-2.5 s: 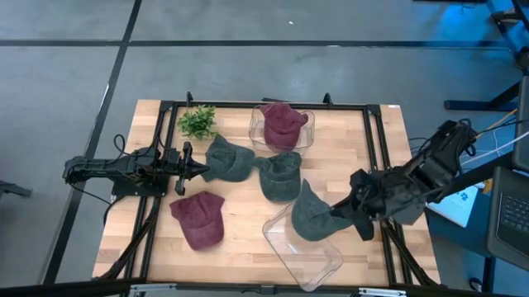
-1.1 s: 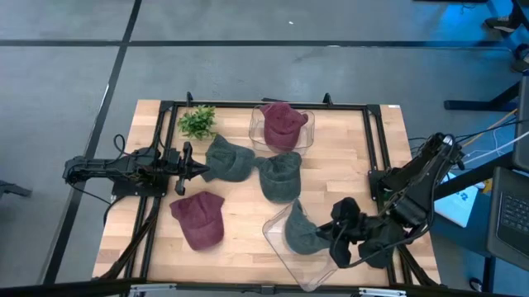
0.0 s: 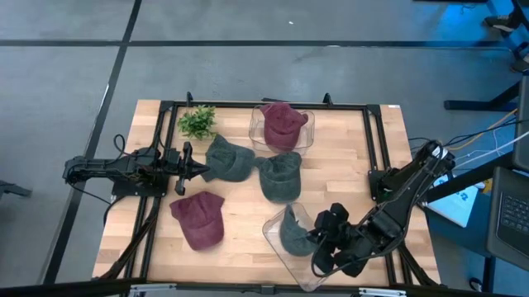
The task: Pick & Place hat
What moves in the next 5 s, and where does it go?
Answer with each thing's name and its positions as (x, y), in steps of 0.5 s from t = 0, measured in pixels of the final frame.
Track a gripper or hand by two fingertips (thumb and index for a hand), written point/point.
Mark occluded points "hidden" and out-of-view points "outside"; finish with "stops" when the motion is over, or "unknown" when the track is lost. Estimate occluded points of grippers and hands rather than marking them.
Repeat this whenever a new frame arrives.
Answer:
robot's right gripper: (307, 237)/(308, 234) (306, 233)/(307, 229) (307, 230)/(310, 223) (307, 231)/(312, 218) (310, 221)/(314, 207) (316, 211)/(320, 197) (323, 196)/(327, 181) (327, 177)/(331, 162) (325, 158)/(330, 143) (321, 149)/(324, 134) (312, 146)/(314, 131)

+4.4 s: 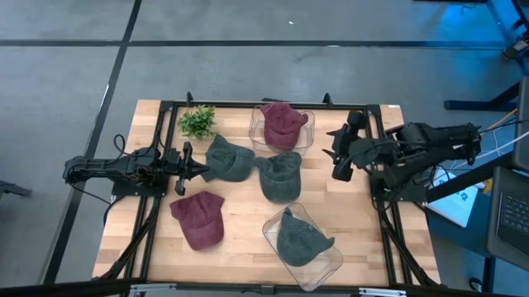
hand on the left: outside outside outside outside outside outside (421, 62)/(425, 68) (333, 49)/(336, 55) (260, 28)/(264, 33) (185, 19)/(188, 24) (108, 14)/(111, 21)
robot's right gripper: (323, 148)/(327, 134) (315, 145)/(317, 131) (298, 148)/(299, 134) (286, 151)/(286, 140) (280, 154)/(280, 145) (278, 157)/(278, 148) (277, 164)/(276, 155) (276, 171)/(274, 162) (274, 180)/(272, 172) (271, 180)/(268, 172) (272, 166)/(270, 157)

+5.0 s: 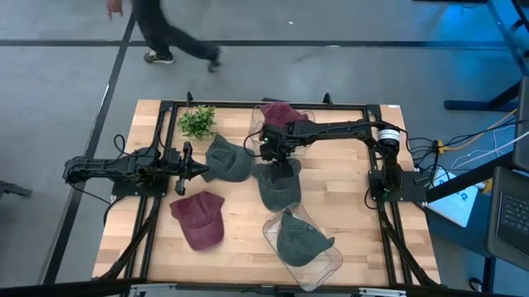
hand on the left: (108, 14)/(111, 21) (42, 17)/(45, 23) outside outside outside outside outside outside outside outside outside

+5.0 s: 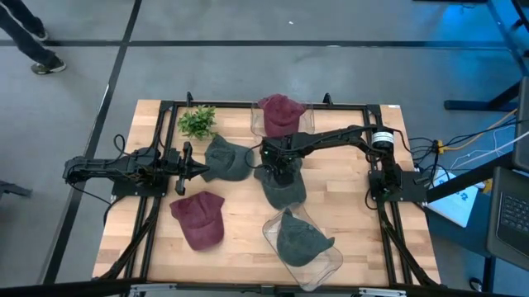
dark green cap: (282, 182) (282, 183) (283, 181) (283, 182) (281, 183) (275, 182) (270, 173) (264, 165) (262, 157) (268, 153) (273, 155)
robot's right gripper: (275, 169)/(273, 159) (274, 168)/(274, 166) (275, 167)/(275, 165) (275, 165)/(275, 164) (271, 162)/(271, 161) (268, 161)/(268, 160) (266, 159)/(267, 157) (262, 150)/(262, 149) (266, 143)/(267, 142) (271, 138)/(272, 136) (279, 138)/(280, 137)

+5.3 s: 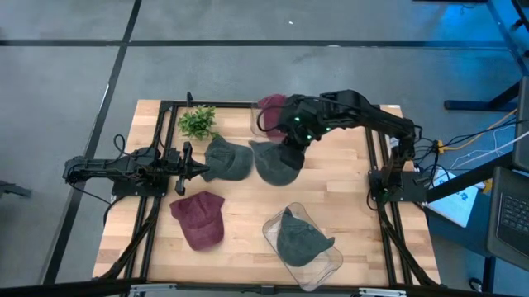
dark green cap: (276, 162) (280, 175) (292, 185) (295, 192) (295, 180) (297, 192) (297, 208) (297, 225) (297, 241) (300, 239) (302, 239)
robot's right gripper: (281, 146)/(282, 144) (287, 160)/(288, 158) (300, 171)/(301, 170) (306, 182)/(306, 181) (307, 168)/(308, 167) (309, 179)/(310, 178) (309, 204)/(310, 203) (303, 228)/(304, 227) (295, 237)/(297, 236) (301, 234)/(303, 232) (301, 232)/(303, 231)

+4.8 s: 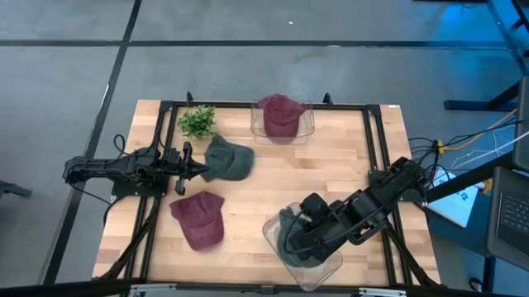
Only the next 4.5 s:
robot's right gripper: (304, 231)/(305, 230) (296, 232)/(298, 231) (298, 236)/(299, 235) (297, 236)/(303, 232) (296, 235)/(305, 230) (294, 226)/(303, 217) (297, 208)/(305, 197) (296, 186)/(303, 173) (284, 170)/(287, 156) (264, 182)/(263, 167)

